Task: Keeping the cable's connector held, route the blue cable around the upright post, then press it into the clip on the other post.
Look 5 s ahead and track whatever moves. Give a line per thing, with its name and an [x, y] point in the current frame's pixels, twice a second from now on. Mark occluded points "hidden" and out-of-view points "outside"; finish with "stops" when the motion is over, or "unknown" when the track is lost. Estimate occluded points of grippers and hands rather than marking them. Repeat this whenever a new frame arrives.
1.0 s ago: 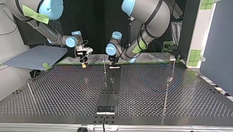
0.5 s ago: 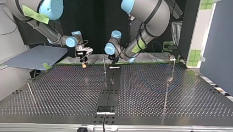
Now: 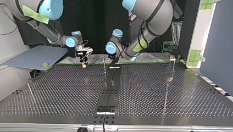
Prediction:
robot's left gripper: [110, 59] [110, 58] [109, 56] [107, 55] [106, 55] [106, 55] [106, 54] [107, 55] [110, 56] [113, 54] [117, 49]

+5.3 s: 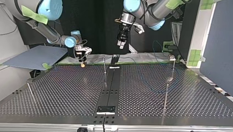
blue cable: [141, 75] [140, 76] [138, 76] [137, 76] stops
robot's left gripper: [120, 46] [125, 39] [129, 33] [133, 28] stops
robot's right gripper: [84, 64] [81, 64] [76, 66] [71, 69] [68, 72] stops

